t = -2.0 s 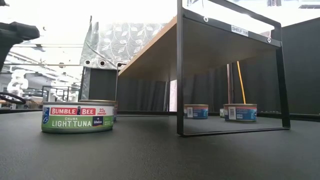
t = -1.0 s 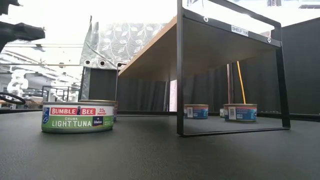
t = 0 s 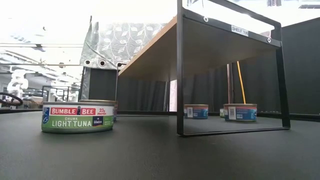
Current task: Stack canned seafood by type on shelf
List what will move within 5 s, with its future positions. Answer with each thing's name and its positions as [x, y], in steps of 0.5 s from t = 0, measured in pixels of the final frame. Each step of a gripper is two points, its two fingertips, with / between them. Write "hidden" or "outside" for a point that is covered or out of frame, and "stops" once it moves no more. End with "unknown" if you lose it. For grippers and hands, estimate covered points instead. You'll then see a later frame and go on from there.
left gripper: outside outside outside [151, 40]/[163, 28] [145, 47]/[160, 31] [138, 38]/[155, 20] outside outside outside outside outside
right gripper: outside outside outside outside outside outside outside [195, 24]/[199, 28] [190, 34]/[194, 37] [188, 35]/[192, 39] [195, 31]/[198, 34]

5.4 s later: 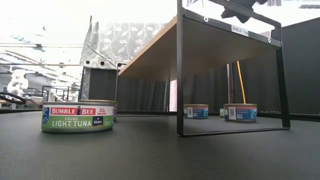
left gripper: outside outside [82, 30]/[98, 30] [81, 35]/[90, 35] [83, 63]/[85, 62] [80, 87]/[82, 87] [76, 100]/[79, 98] [75, 105]/[78, 103] [69, 109]/[74, 106] [57, 111]/[66, 107] [63, 92]/[67, 89]
right gripper: [222, 17]/[223, 18] [229, 18]/[230, 18] [237, 20]/[236, 18] [238, 24]/[238, 24] [239, 29]/[240, 31] stops

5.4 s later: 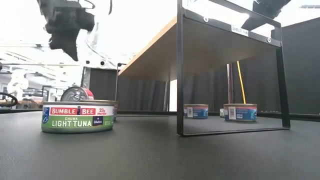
red seafood can: [78, 102] [78, 102] [78, 102] [78, 102] [77, 102] [77, 80] [78, 49] hidden hidden hidden hidden
left gripper: [77, 61]/[75, 58] [82, 67]/[86, 69] [77, 79]/[87, 76] [74, 88]/[85, 86] [74, 95]/[83, 93] [75, 74]/[81, 73] [76, 40]/[82, 41] outside outside outside outside
right gripper: [240, 30]/[241, 32] [241, 30]/[242, 31] [242, 30]/[242, 31] [242, 30]/[243, 31] [242, 30]/[243, 31] [235, 19]/[238, 20] [225, 1]/[231, 3] outside outside outside outside

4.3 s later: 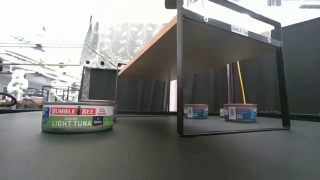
right gripper: outside outside outside outside outside outside outside outside [194, 8]/[185, 0] [193, 12]/[185, 0] [196, 18]/[185, 0]

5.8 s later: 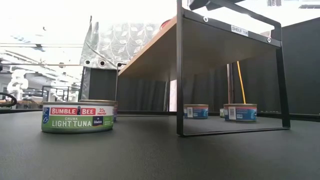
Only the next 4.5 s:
left gripper: outside outside [110, 18]/[107, 19] [92, 32]/[92, 32] [67, 61]/[71, 60] [46, 90]/[54, 90] [53, 96]/[58, 94] [50, 97]/[55, 95] [48, 97]/[53, 96] [46, 98]/[51, 96]
right gripper: [190, 8]/[184, 0] outside [261, 28]/[262, 30] [260, 27]/[261, 29] [255, 20]/[256, 19] [247, 10]/[249, 4] stops

